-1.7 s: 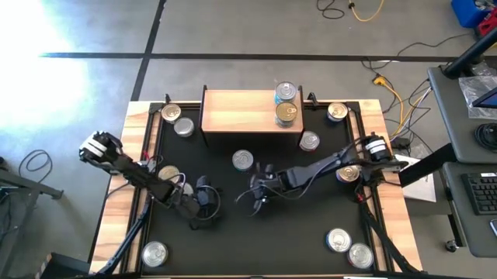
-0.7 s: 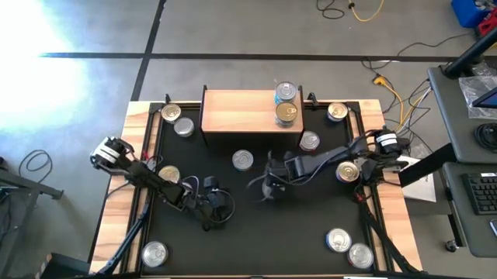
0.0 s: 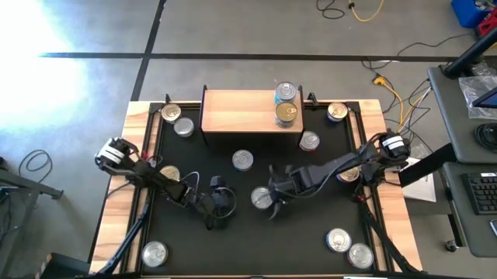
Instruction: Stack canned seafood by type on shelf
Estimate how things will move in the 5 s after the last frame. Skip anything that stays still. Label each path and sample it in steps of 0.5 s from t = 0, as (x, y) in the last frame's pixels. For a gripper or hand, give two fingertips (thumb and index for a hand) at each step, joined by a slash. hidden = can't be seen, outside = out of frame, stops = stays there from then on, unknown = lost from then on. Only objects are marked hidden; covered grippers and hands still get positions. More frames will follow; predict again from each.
silver-lidded seafood can: (262, 198) (262, 198) (262, 198) (261, 198) (258, 198) (258, 199) (259, 196) (254, 173) (250, 150) (250, 137) (251, 128)
left gripper: (226, 220)/(231, 195) (238, 214)/(240, 190) (247, 208)/(249, 186) (250, 205)/(253, 183) (251, 208)/(255, 186) (252, 211)/(256, 189) (253, 208)/(258, 185) (250, 185)/(253, 163) (246, 162)/(249, 140) (246, 149)/(249, 128) (248, 140)/(250, 118)
right gripper: (270, 206)/(268, 184) (271, 208)/(266, 185) (271, 209)/(265, 187) (269, 209)/(263, 187) (264, 209)/(259, 186) (262, 210)/(257, 188) (262, 207)/(257, 185) (259, 184)/(256, 162) (255, 161)/(254, 139) (254, 149)/(253, 128) (253, 139)/(252, 119)

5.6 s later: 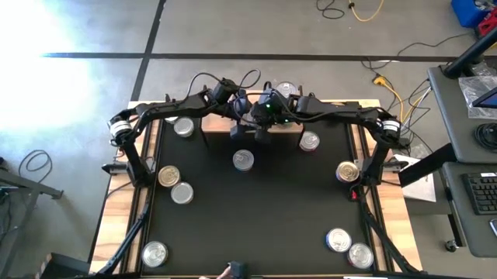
silver-lidded seafood can: (252, 117) (251, 116) (250, 116) (250, 117) (250, 117) (253, 118) (255, 118) (256, 117) (256, 116) (257, 108) (259, 102)
left gripper: (249, 128)/(252, 107) (249, 127)/(252, 106) (248, 127)/(251, 106) (248, 126)/(250, 106) (248, 127)/(250, 106) (243, 123)/(244, 102) (243, 127)/(245, 106) (248, 129)/(249, 108) (256, 125)/(253, 105) (257, 118)/(253, 98) (259, 112)/(253, 91)
right gripper: (252, 128)/(251, 108) (250, 127)/(249, 107) (249, 127)/(249, 106) (246, 127)/(247, 107) (246, 128)/(247, 107) (247, 128)/(249, 108) (250, 127)/(252, 106) (258, 130)/(259, 110) (268, 139)/(268, 118) (270, 143)/(270, 123) (272, 146)/(272, 126)
hand on the left: (203, 277)/(230, 267) (197, 276)/(224, 263) (198, 277)/(224, 265) (199, 277)/(226, 266) (194, 277)/(219, 264) (190, 277)/(211, 264) outside outside outside outside (203, 274)/(221, 263)

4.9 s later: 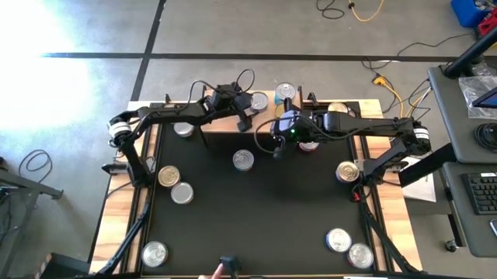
left gripper: (259, 112)/(253, 92) (258, 110)/(253, 90) (251, 102)/(247, 85) (252, 104)/(249, 87) (254, 108)/(251, 92) (253, 111)/(249, 95) (258, 110)/(252, 92) (256, 122)/(250, 105) (245, 148)/(240, 130) (212, 189)/(212, 169) (189, 229)/(191, 208)
right gripper: (272, 146)/(272, 126) (272, 147)/(272, 127) (275, 148)/(274, 128) (276, 149)/(275, 129) (276, 149)/(276, 129) (276, 150)/(276, 130) (277, 154)/(276, 134) (282, 161)/(280, 141) (288, 174)/(286, 154) (285, 195)/(283, 174) (296, 218)/(299, 198)
hand on the left: (203, 277)/(221, 264) (205, 273)/(221, 262) (192, 267)/(205, 249) (194, 265)/(207, 246) (199, 268)/(212, 249) (194, 277)/(210, 263) outside outside outside outside outside

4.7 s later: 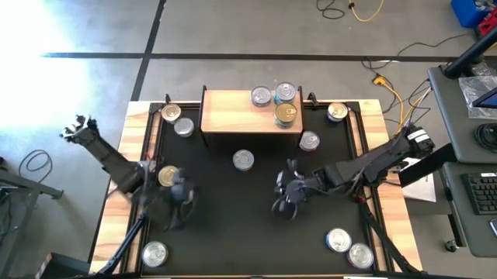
silver-lidded can with blue label: (338, 240) (338, 240) hidden (312, 227) (300, 226) (288, 225) (281, 225) (283, 225) (280, 225) stops
left gripper: (197, 208)/(199, 188) (183, 243)/(186, 222) (188, 238)/(191, 218) (205, 233)/(204, 213) (227, 234)/(228, 214) (249, 236)/(251, 216) (267, 238)/(271, 217) (269, 235)/(275, 215) (269, 234)/(275, 214) (269, 233)/(276, 212) (270, 237)/(276, 216)
right gripper: (282, 204)/(280, 182) (306, 228)/(311, 209) (321, 244)/(328, 225) (305, 236)/(318, 217) (295, 236)/(305, 216) (284, 235)/(293, 214) (277, 235)/(283, 213) (288, 236)/(294, 214) (275, 230)/(277, 207) (289, 234)/(294, 213) (281, 238)/(285, 216)

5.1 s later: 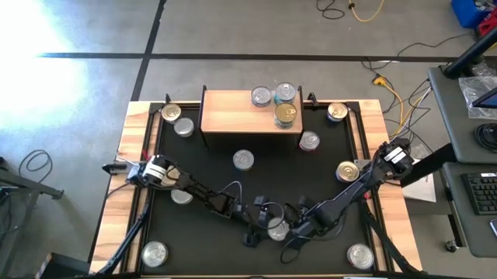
silver-lidded can with blue label: (278, 229) (282, 232) (283, 231) (282, 231) (282, 232) (269, 206) (253, 146) (253, 104) (258, 87) stops
left gripper: (270, 238)/(276, 217) (273, 241)/(280, 220) (273, 239)/(280, 220) (276, 241)/(283, 221) (278, 243)/(286, 221) (265, 218)/(271, 197) (250, 158)/(254, 137) (250, 115)/(255, 96) (256, 97)/(262, 79) stops
right gripper: (280, 239)/(283, 216) (276, 238)/(280, 217) (287, 243)/(293, 221) (284, 242)/(291, 221) (281, 241)/(288, 221) (283, 232)/(287, 211) (276, 205)/(276, 183) (265, 159)/(266, 138) (260, 113)/(262, 93) (258, 104)/(263, 85) (257, 104)/(260, 84)

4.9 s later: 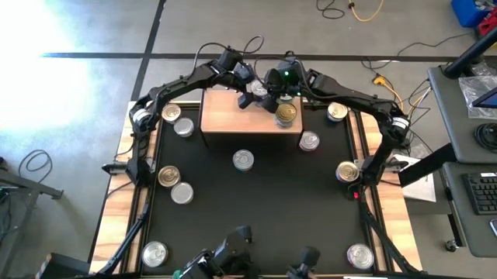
left gripper: (258, 99)/(262, 81) (261, 100)/(264, 82) (262, 102)/(265, 84) (262, 102)/(265, 84) (262, 102)/(265, 83) (262, 102)/(265, 84) (262, 102)/(265, 84) (262, 103)/(265, 84) (261, 104)/(264, 83) (258, 104)/(259, 83) (247, 115)/(244, 94)

